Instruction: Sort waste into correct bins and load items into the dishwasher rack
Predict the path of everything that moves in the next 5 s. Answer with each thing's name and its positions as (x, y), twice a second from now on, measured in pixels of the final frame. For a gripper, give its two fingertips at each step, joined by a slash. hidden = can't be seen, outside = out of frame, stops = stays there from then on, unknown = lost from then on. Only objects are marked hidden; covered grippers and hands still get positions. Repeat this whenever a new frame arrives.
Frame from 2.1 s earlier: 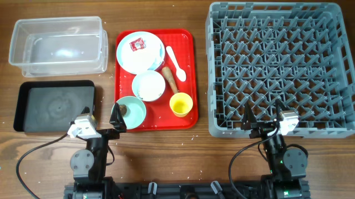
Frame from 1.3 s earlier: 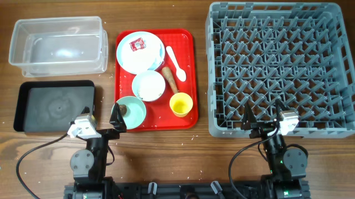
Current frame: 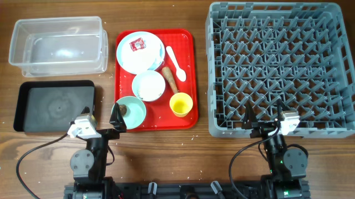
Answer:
white napkin: (141, 56) (141, 56) (141, 56) (141, 56) (141, 56) (141, 56) (142, 56) (141, 46) (125, 21) (90, 39) (81, 50)
red sauce packet: (138, 44) (138, 44) (138, 44) (138, 44) (138, 44) (138, 45) (139, 56) (138, 59) (121, 43) (90, 52) (85, 58)
robot's left gripper: (88, 107)/(116, 103) (82, 101)/(112, 99) (79, 77)/(109, 72) (87, 58)/(116, 52) (96, 51)/(124, 45) (118, 33)/(145, 30) (129, 50)/(152, 47) (142, 50)/(142, 50) (118, 18)/(119, 17) (68, 31)/(68, 31) (55, 46)/(76, 28)
robot's right gripper: (248, 102)/(277, 100) (256, 98)/(288, 94) (255, 86)/(291, 79) (253, 81)/(287, 75) (237, 77)/(266, 69) (236, 82)/(265, 75) (234, 84)/(262, 78) (234, 84)/(261, 79) stops

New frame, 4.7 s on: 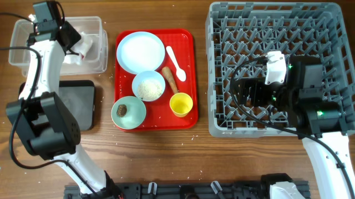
red sauce packet: (81, 56) (87, 58) (89, 59) (89, 59) (89, 59) hidden hidden (89, 59) stops
light blue bowl: (149, 86) (149, 86) (149, 86) (149, 86) (143, 85) (114, 82) (90, 81) (70, 81) (67, 82) (81, 76) (130, 80)
white rice: (150, 89) (150, 89) (150, 89) (150, 89) (144, 88) (114, 85) (90, 91) (69, 103) (66, 106) stops
robot's left gripper: (62, 43)/(72, 34) (56, 41)/(79, 25) (120, 60)/(144, 54) (158, 82)/(172, 85) (164, 89)/(164, 89) (155, 69)/(155, 69) (75, 74)/(75, 74) (55, 74)/(54, 74) (53, 72)/(53, 72) (64, 69)/(64, 68) (145, 71)/(145, 71)

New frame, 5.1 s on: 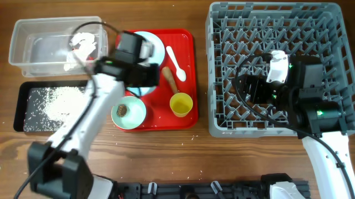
light blue bowl: (141, 81) (146, 83) (149, 85) (148, 85) (147, 85) (147, 85) (147, 85) (149, 85) (150, 84) (150, 84) hidden
mint green bowl: (129, 113) (129, 113) (129, 113) (125, 114) (99, 97) (81, 92) (78, 92) (97, 100) (117, 107) (128, 111) (128, 111)
brown food scrap: (122, 110) (122, 110) (122, 110) (121, 114) (99, 97) (78, 104) (66, 108) stops
robot's left gripper: (155, 77)/(155, 77) (153, 87)/(168, 90) (132, 108)/(149, 107) (143, 116)/(143, 116) (112, 87)/(112, 87) (59, 84)/(59, 84) (83, 78)/(83, 78) (136, 102)/(136, 102) (141, 110)/(148, 109) (144, 100)/(158, 98) (156, 90)/(172, 89)

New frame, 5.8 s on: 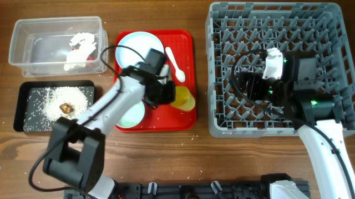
yellow cup: (183, 98) (179, 70) (178, 70) (186, 64) (196, 58) (229, 83) (243, 106) (244, 115) stops
robot's left gripper: (174, 100)/(174, 100) (172, 75)/(172, 75) (172, 75)/(172, 75) (172, 76)/(172, 74) (172, 77)/(172, 73) (140, 86)/(147, 83) (131, 86)/(140, 82) (130, 86)/(140, 82) (129, 86)/(141, 82) (119, 84)/(130, 79) (89, 85)/(109, 71)
robot's right gripper: (230, 80)/(255, 81) (205, 72)/(214, 59) (185, 87)/(183, 67) (181, 81)/(181, 67) (196, 67)/(199, 58) (233, 83)/(250, 85) (247, 105)/(267, 109) (234, 101)/(261, 105) (193, 57)/(220, 54) (167, 69)/(177, 69) (162, 86)/(168, 86)

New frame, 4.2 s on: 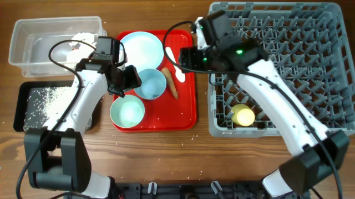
light blue bowl: (150, 84) (150, 84) (159, 73) (173, 53) hidden hidden (231, 25) (225, 36) stops
mint green bowl: (128, 111) (128, 111) (128, 112) (128, 113) (128, 113) (128, 113) (128, 113) (128, 112) (130, 111) (133, 110) (181, 89)
robot's left gripper: (129, 86)/(141, 82) (104, 81)/(116, 73) (88, 86)/(109, 70) stops
robot's right gripper: (178, 61)/(201, 57) (161, 79)/(170, 79) (165, 87)/(165, 87) (182, 64)/(183, 64) outside (250, 4)/(250, 4) (232, 22)/(240, 13) (210, 21)/(228, 6) (146, 76)/(168, 73) (147, 108)/(150, 108) (188, 78)/(188, 78)

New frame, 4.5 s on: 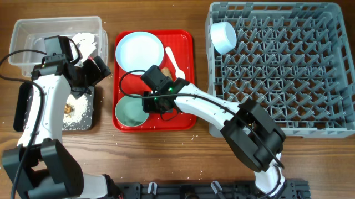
mint green bowl: (133, 110) (181, 89) (230, 68) (248, 59) hidden (225, 79) hidden (225, 79) stops
robot's left gripper: (88, 86)/(109, 70) (88, 86)/(109, 70) (88, 86)/(109, 70) (88, 86)/(109, 70) (88, 86)/(109, 70) (88, 86)/(109, 70) (88, 86)/(109, 70) (88, 86)/(109, 70) (106, 79)/(127, 67) (159, 78)/(182, 78) (164, 85)/(175, 85)
robot's right gripper: (147, 108)/(150, 108) (188, 78)/(188, 78) (263, 54)/(263, 54) (258, 55)/(258, 55) (236, 63)/(243, 58) (205, 69)/(230, 55) (159, 60)/(182, 51) (167, 67)/(193, 62) (240, 53)/(270, 55) (241, 55)/(271, 57) (241, 57)/(271, 59)

